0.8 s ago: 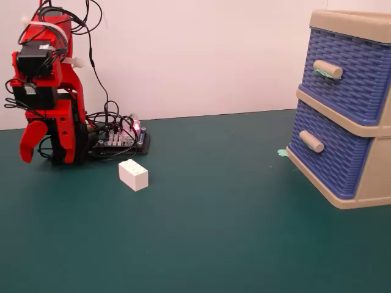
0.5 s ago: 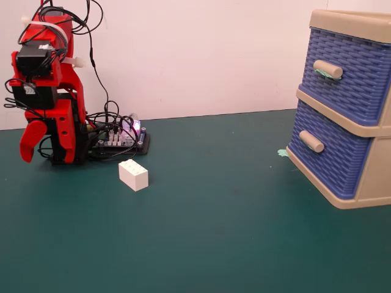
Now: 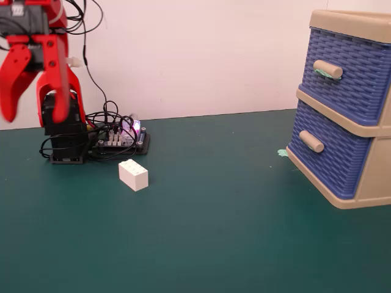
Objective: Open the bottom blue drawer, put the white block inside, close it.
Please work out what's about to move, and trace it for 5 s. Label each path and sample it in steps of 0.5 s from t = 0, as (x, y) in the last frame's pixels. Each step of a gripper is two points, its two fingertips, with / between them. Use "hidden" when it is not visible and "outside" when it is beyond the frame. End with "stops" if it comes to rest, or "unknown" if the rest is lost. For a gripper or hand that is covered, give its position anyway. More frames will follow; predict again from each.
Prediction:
white block: (133, 175) (133, 175) (133, 175) (133, 175) (133, 175) (133, 175) (133, 175) (133, 175) (135, 174) (138, 173) (153, 163)
blue drawer with beige handle: (368, 145) (368, 145) (368, 145) (368, 145) (368, 145) (339, 146) (296, 148) stops
gripper: (31, 128)/(68, 125) (242, 126)/(257, 100) (285, 140)/(284, 115) (311, 137)/(309, 113) (312, 133)/(313, 128) (286, 138)/(287, 133) (226, 129)/(228, 122) (177, 136)/(194, 113) (132, 158)/(153, 146) (142, 183)/(161, 171) (149, 172)/(155, 168)

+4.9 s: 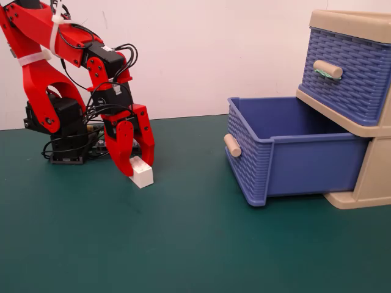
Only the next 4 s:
white block: (140, 172) (204, 128) (268, 84) hidden hidden hidden hidden hidden hidden
blue drawer with beige handle: (296, 148) (296, 148) (296, 148) (296, 148) (313, 148) (348, 146) (366, 145) stops
gripper: (151, 173)/(157, 169) (177, 88)/(186, 82) (281, 73)/(289, 66) (215, 77)/(238, 61) (223, 142)/(245, 133) (303, 134)/(316, 115) (246, 55)/(270, 31) (38, 149)/(74, 147) (43, 175)/(71, 171)

